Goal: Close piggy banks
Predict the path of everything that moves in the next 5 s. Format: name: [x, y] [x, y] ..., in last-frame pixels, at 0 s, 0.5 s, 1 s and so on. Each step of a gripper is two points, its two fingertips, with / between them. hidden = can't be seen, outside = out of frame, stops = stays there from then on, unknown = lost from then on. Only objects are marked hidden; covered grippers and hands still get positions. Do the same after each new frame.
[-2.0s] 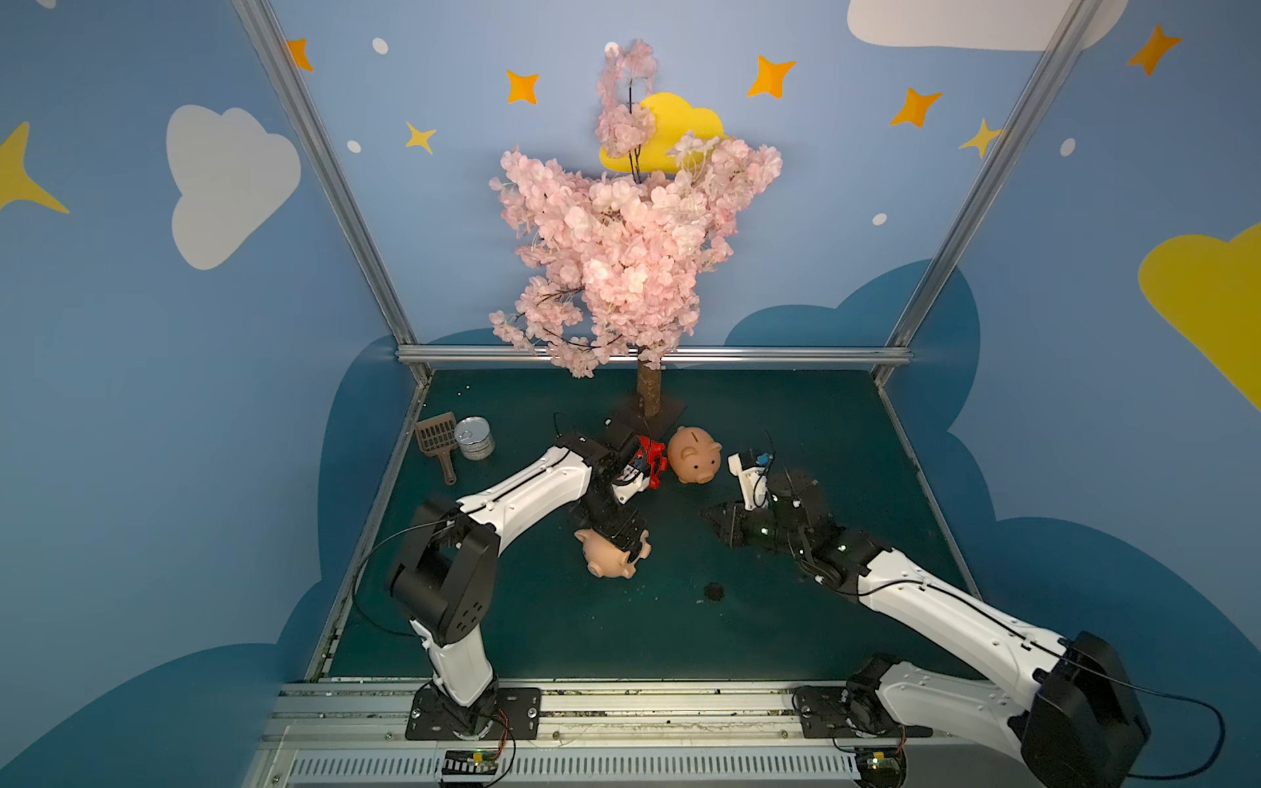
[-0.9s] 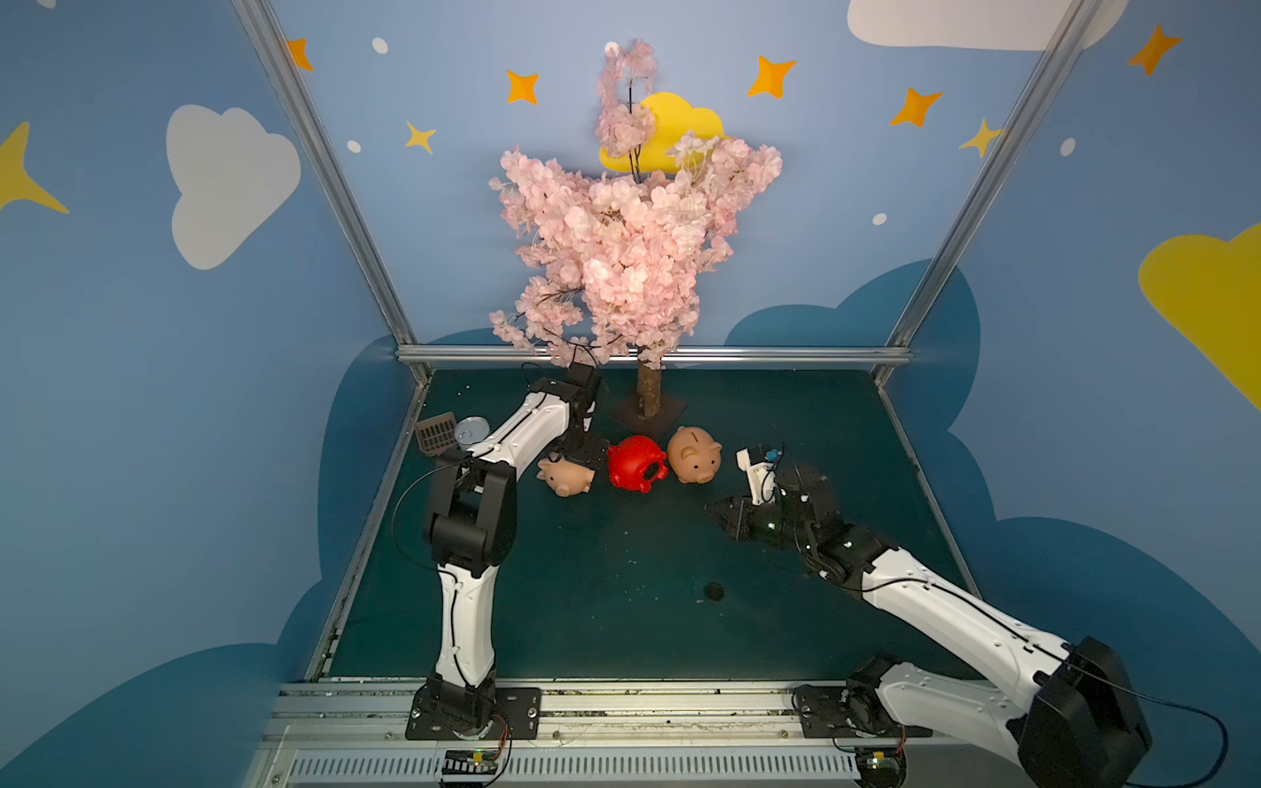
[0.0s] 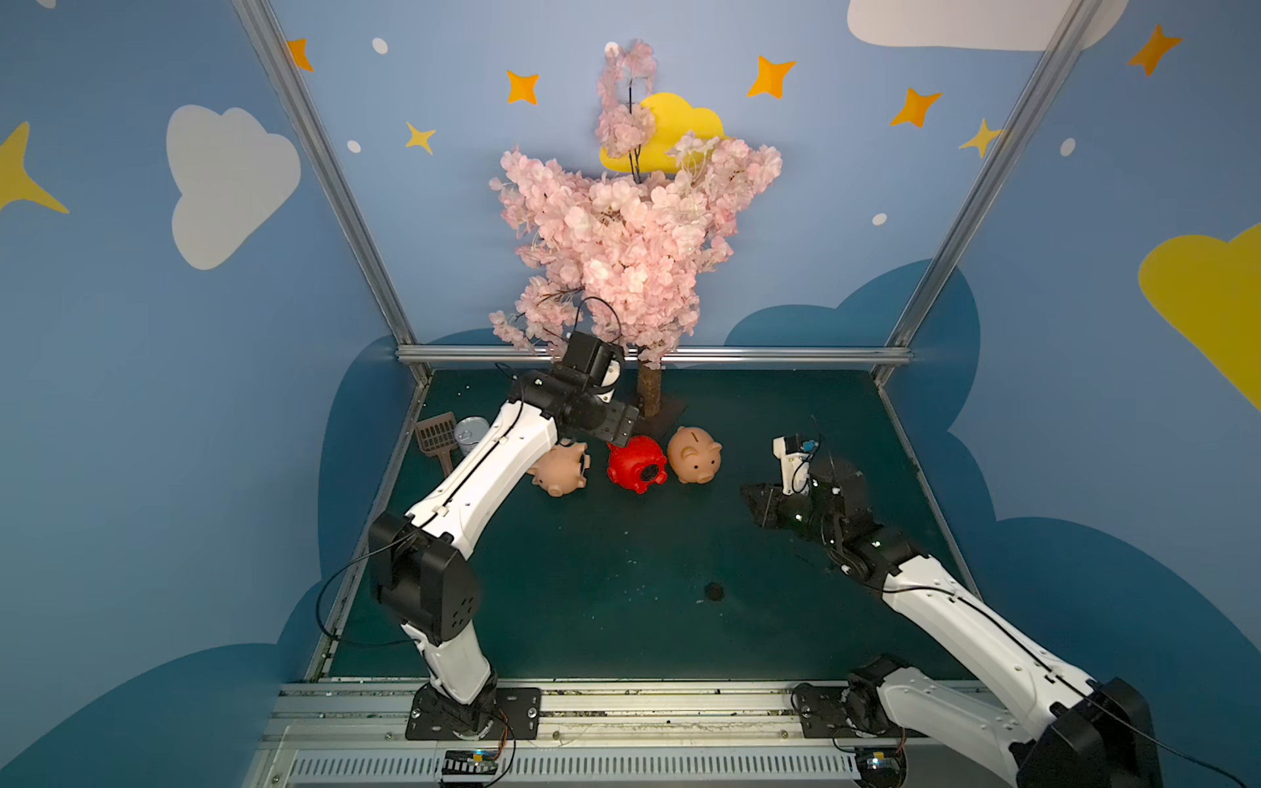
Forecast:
tan piggy bank: [694, 455] [694, 455] [694, 455] [694, 455] [694, 455] [694, 455] [693, 456] [694, 465] [702, 496] [688, 526] [662, 548]
left gripper: [621, 447]/[634, 418] [682, 453]/[690, 422] [735, 469]/[739, 441] [723, 468]/[738, 448] [716, 471]/[734, 452] [711, 473]/[728, 456] [707, 475]/[724, 460] [703, 480]/[722, 468] [693, 498]/[721, 493] [682, 518]/[699, 504] [647, 534]/[668, 522]
right gripper: [747, 512]/[745, 491] [796, 500]/[796, 475] [788, 512]/[792, 491] [783, 512]/[789, 491] stops

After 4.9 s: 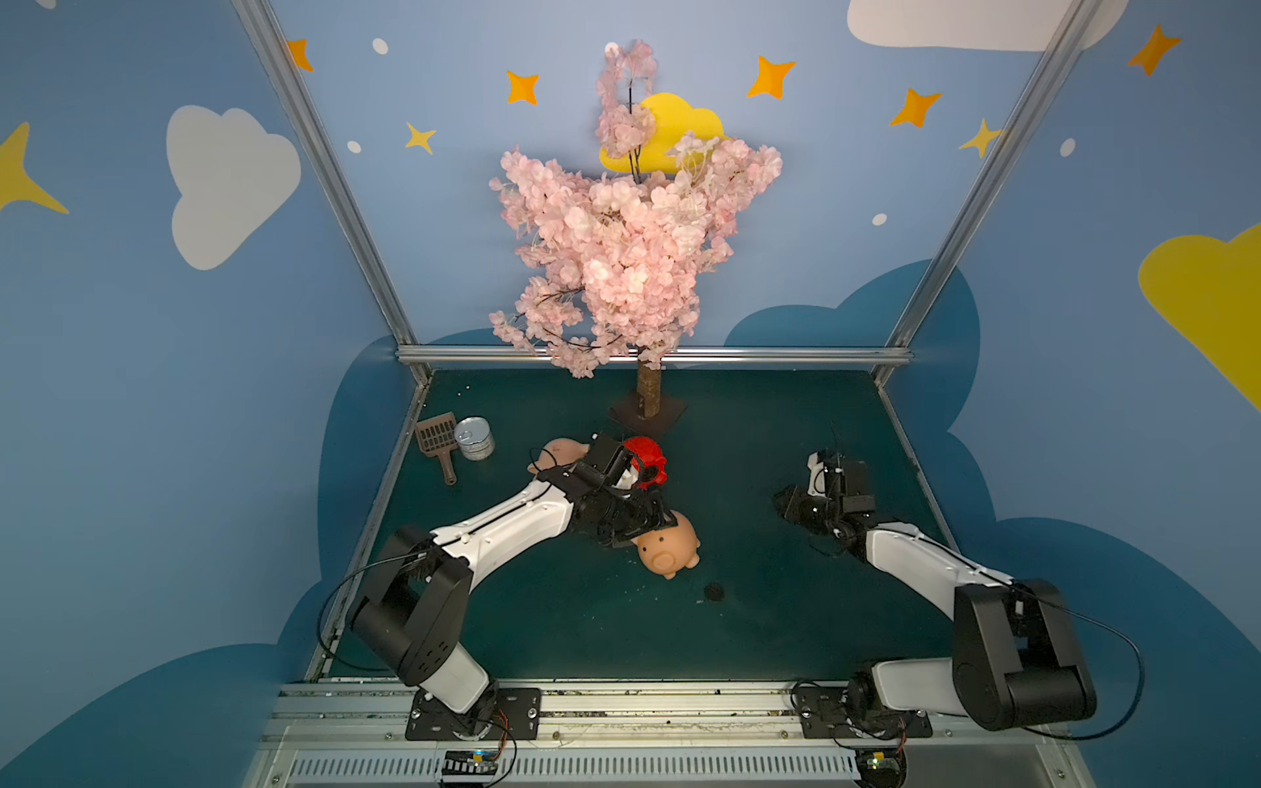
tan piggy bank: [668, 544] [640, 563] [636, 571] [642, 568] stops
left gripper: [654, 532]/[674, 520] [621, 544]/[642, 528] [611, 546]/[634, 530] [620, 549]/[640, 534] [629, 553]/[647, 538] [633, 551]/[648, 535] [628, 540]/[642, 524] [624, 528]/[636, 512] stops
right gripper: [774, 512]/[780, 491] [772, 510]/[778, 489] [772, 510]/[778, 489] [765, 510]/[771, 489] [757, 510]/[763, 490] [745, 523]/[752, 505] [727, 556]/[735, 543] [709, 588]/[719, 580] stops

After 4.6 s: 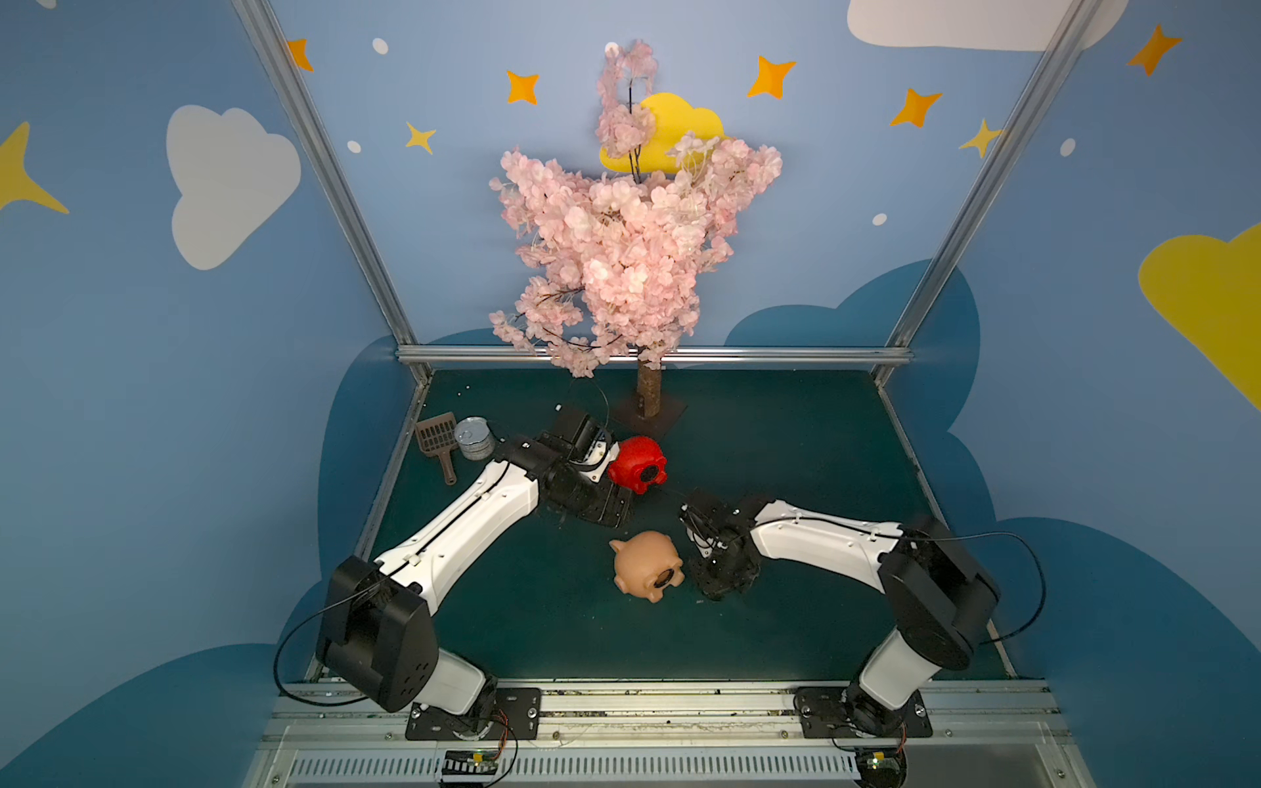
black round plug: [713, 591] [713, 591] [713, 591] [713, 591] [713, 591] [712, 589] [714, 578] [736, 558] [749, 550] [741, 552] [727, 556]
left gripper: [617, 526]/[628, 508] [617, 525]/[628, 507] [617, 524]/[628, 506] [617, 524]/[628, 506] [617, 524]/[628, 506] [618, 525]/[630, 507] [632, 532]/[643, 515] [662, 545]/[676, 528] [660, 563]/[676, 546] [659, 568]/[673, 550] [651, 561]/[664, 540]
right gripper: [705, 597]/[719, 589] [705, 597]/[719, 589] [705, 597]/[719, 589] [705, 597]/[719, 589] [705, 597]/[719, 589] [707, 595]/[717, 587] [711, 583]/[719, 574] [734, 564]/[738, 552] [747, 556]/[751, 544] [739, 558]/[743, 546] [725, 562]/[729, 550]

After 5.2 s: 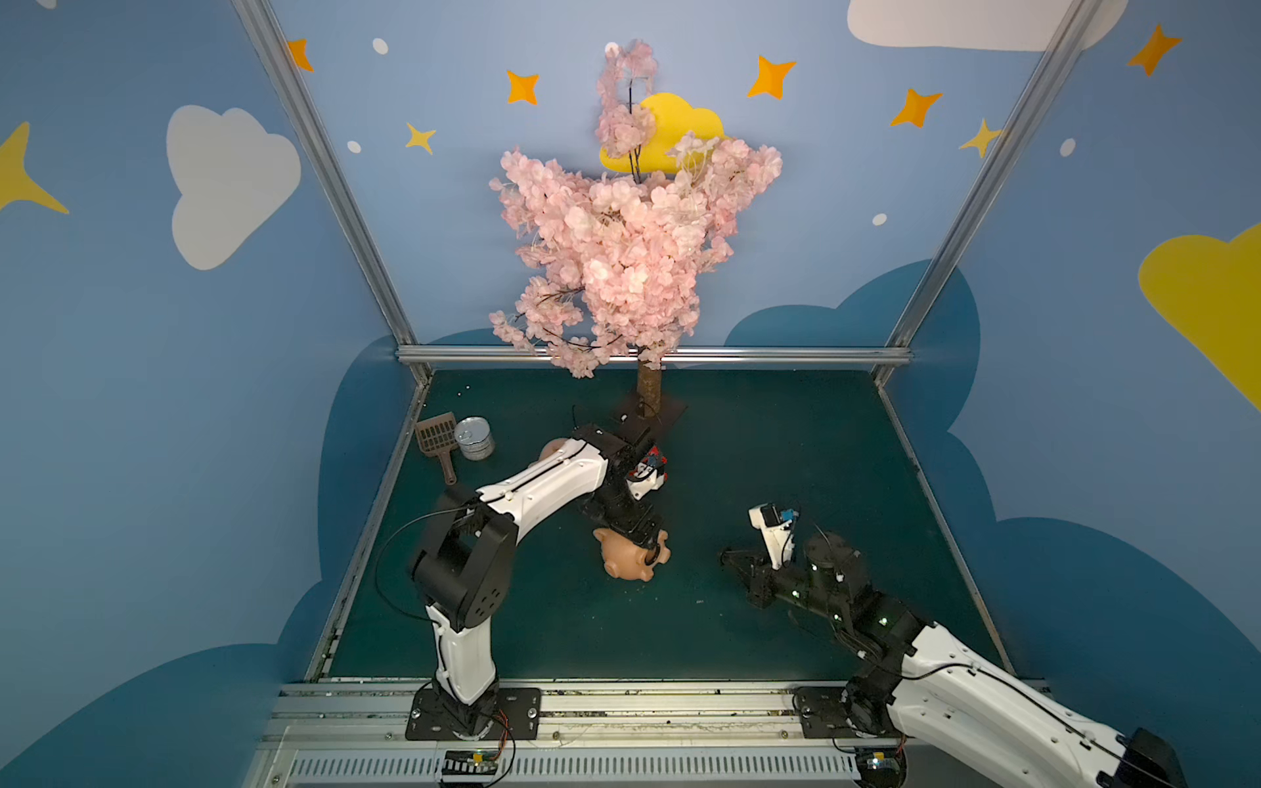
black round plug: [721, 558] [708, 558] [695, 559] [679, 556] [664, 551] [660, 550] stops
right gripper: [719, 563]/[723, 552] [707, 564]/[710, 552] [695, 565]/[697, 553] [679, 562]/[682, 550] [664, 557]/[668, 545] [660, 556]/[664, 544] stops

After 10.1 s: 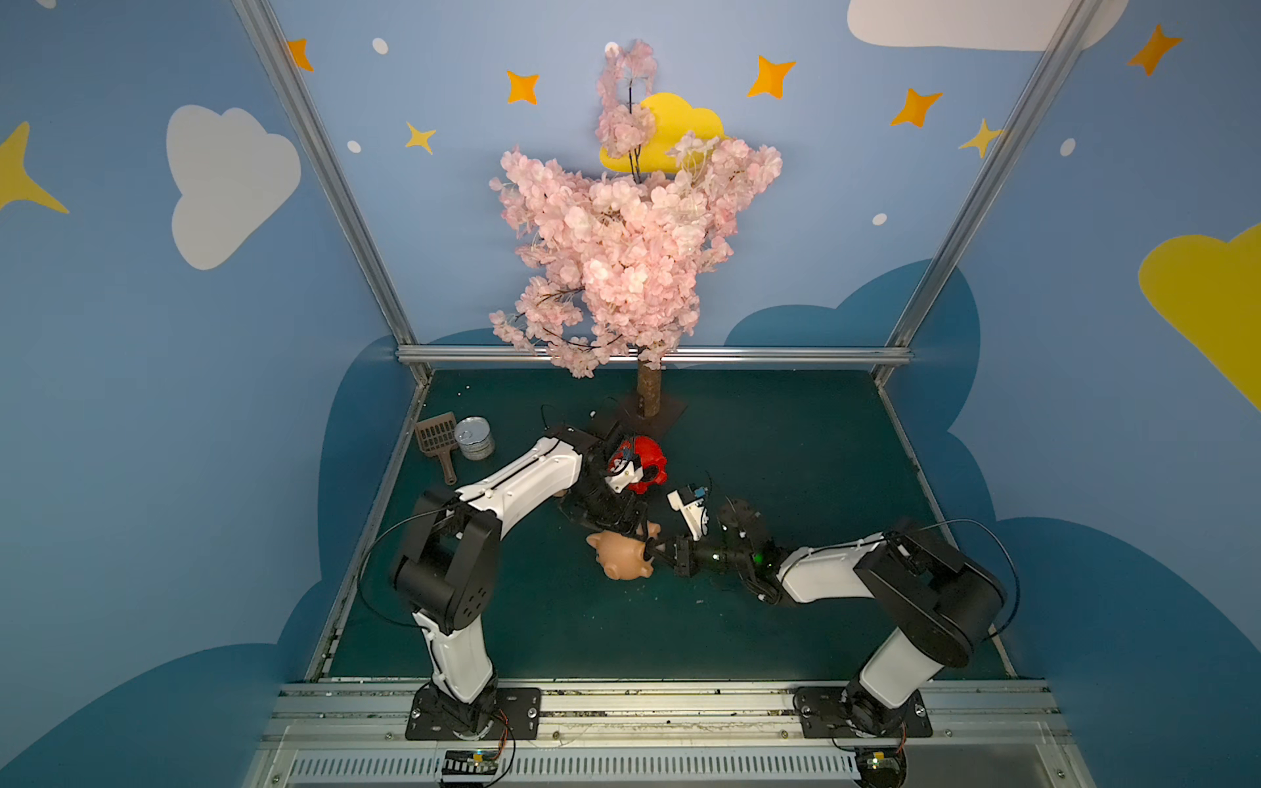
left gripper: [638, 546]/[648, 526] [638, 546]/[648, 526] [638, 544]/[648, 524] [638, 545]/[648, 526] [638, 546]/[648, 528] [638, 546]/[648, 528] [642, 548]/[654, 530] [604, 498]/[612, 460] [535, 518]/[537, 483] [512, 524]/[510, 493] [526, 516]/[522, 489]
right gripper: [650, 556]/[652, 544] [650, 554]/[652, 544] [650, 552]/[652, 544] [651, 553]/[652, 544] [652, 554]/[652, 544] [654, 555]/[654, 544] [663, 559]/[665, 546] [708, 526]/[710, 511] [779, 506]/[784, 483] [814, 503]/[820, 479] [806, 506]/[810, 483]

